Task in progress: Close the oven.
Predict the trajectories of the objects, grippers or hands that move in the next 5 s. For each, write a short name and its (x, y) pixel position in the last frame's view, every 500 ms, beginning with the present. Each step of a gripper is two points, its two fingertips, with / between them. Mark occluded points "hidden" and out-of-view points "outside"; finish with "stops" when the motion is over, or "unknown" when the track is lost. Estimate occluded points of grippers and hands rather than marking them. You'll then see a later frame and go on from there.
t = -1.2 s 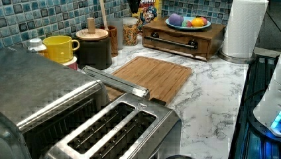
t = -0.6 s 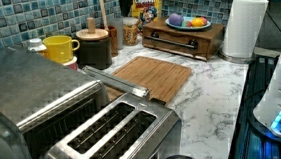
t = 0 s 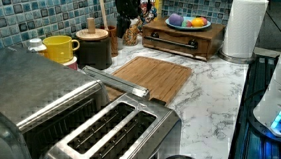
oven door with silver handle: (110, 87) (110, 87) (110, 87) (110, 87) (110, 87) (110, 87) (110, 87) (109, 86) (105, 83) (96, 79) (87, 75)
black robot gripper: (119, 34)/(121, 35) (122, 47)/(125, 48) (122, 63)/(125, 64) (123, 74)/(126, 75) (122, 81)/(126, 83) (120, 87)/(123, 88) (119, 89)/(122, 90) (117, 87)/(120, 88) (111, 82)/(114, 83) (98, 74)/(102, 75) (85, 66)/(89, 67)

